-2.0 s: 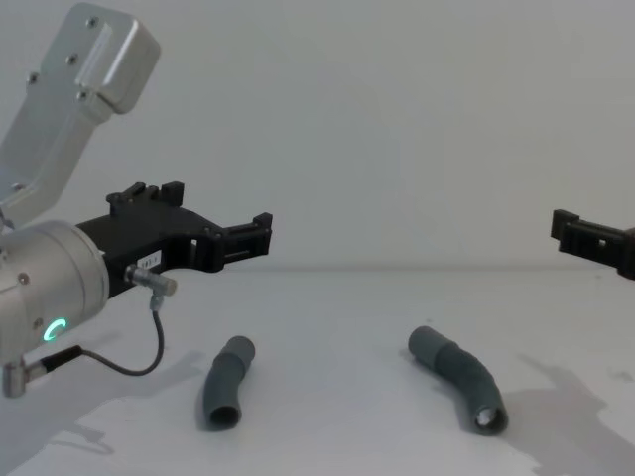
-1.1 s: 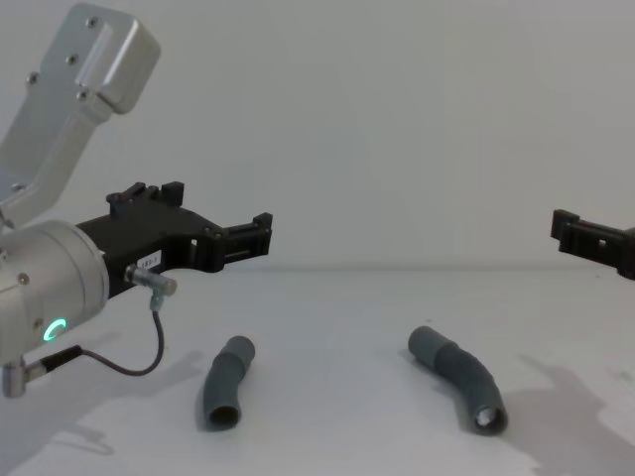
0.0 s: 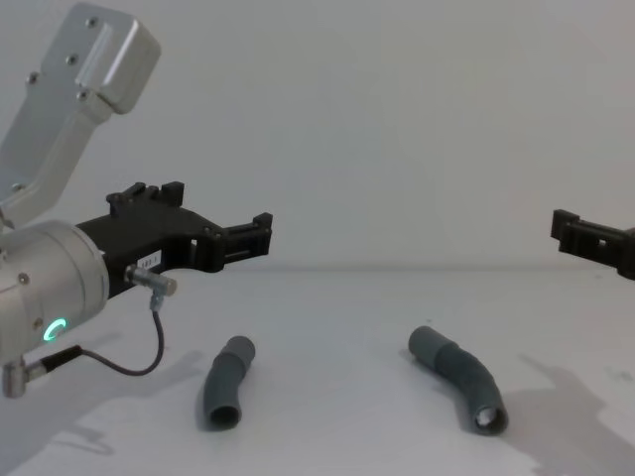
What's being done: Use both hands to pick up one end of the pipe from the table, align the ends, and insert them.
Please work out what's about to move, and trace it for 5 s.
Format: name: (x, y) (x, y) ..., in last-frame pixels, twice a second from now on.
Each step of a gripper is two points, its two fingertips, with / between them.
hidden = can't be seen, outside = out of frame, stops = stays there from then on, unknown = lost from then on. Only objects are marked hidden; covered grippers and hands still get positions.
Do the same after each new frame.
left gripper: (266, 229)/(175, 195) (266, 232)/(175, 199) (264, 251)/(173, 220) (263, 282)/(175, 253) (269, 310)/(184, 282) (276, 337)/(194, 310) (282, 356)/(204, 330) (287, 369)/(210, 342) (288, 377)/(218, 351) (285, 379)/(224, 355) (283, 379)/(227, 357)

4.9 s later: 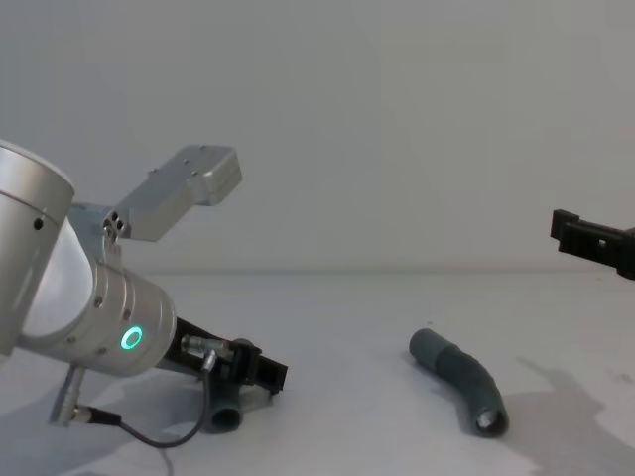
left gripper: (284, 379)/(226, 357) (281, 378)/(228, 358) (277, 378)/(231, 360) (273, 377)/(233, 362) (268, 376)/(236, 364) stops
right gripper: (557, 224)/(633, 215) (557, 224)/(633, 215) (541, 212)/(631, 204) (483, 201)/(566, 198) (449, 251)/(525, 241) (443, 275)/(512, 262) (444, 305)/(510, 291) (446, 335)/(508, 319) (438, 350)/(497, 333) (434, 362)/(490, 345) (428, 372)/(481, 355)

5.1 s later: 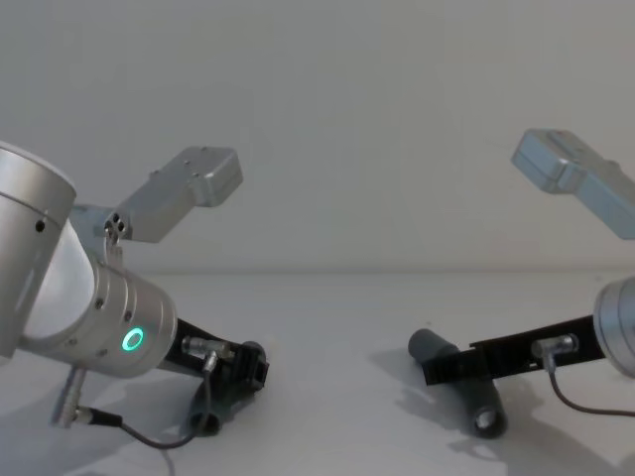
gray hose with white connector: (226, 387) (226, 387) (226, 387) (226, 387) (226, 387) (226, 387) (236, 373) (254, 331) (271, 293) (297, 290) (322, 288)
gray hose with gray socket: (462, 379) (462, 379) (465, 378) (468, 378) (469, 378) (470, 378) (481, 363) (517, 340) (558, 331) (569, 329) (580, 328)
left gripper: (265, 375)/(238, 365) (265, 375)/(238, 365) (265, 375)/(238, 365) (265, 375)/(238, 365) (265, 375)/(238, 365) (265, 375)/(238, 365) (275, 364)/(248, 354) (293, 327)/(266, 316) (310, 297)/(284, 283) (337, 300)/(313, 281) (364, 302)/(342, 279)
right gripper: (427, 374)/(479, 357) (430, 375)/(477, 359) (445, 374)/(472, 361) (455, 371)/(469, 361) (456, 371)/(470, 361) (457, 371)/(471, 361) (467, 358)/(482, 346) (501, 339)/(516, 323) (543, 334)/(553, 313) (561, 337)/(567, 312) (578, 339)/(581, 310)

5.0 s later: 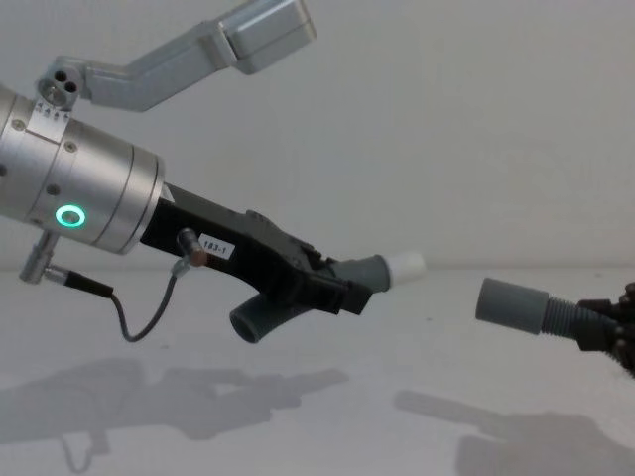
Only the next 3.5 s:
gray hose with white connector: (322, 288) (338, 285) (335, 278) (333, 273) (341, 275) (346, 277) (343, 279) (340, 280)
gray hose with gray socket: (580, 328) (570, 314) (573, 317) (573, 317) (570, 302) (569, 292) (562, 288) (555, 283)
left gripper: (364, 302)/(342, 279) (380, 301)/(358, 276) (378, 296)/(357, 270) (377, 291)/(356, 265) (384, 294)/(363, 268) (388, 297)/(368, 271) (386, 298)/(366, 272) (383, 299)/(364, 273)
right gripper: (578, 339)/(581, 310) (573, 328)/(574, 296) (576, 331)/(576, 298) (575, 330)/(575, 298) (573, 315)/(573, 283) (571, 303)/(571, 271) (564, 298)/(564, 266) (556, 293)/(556, 262)

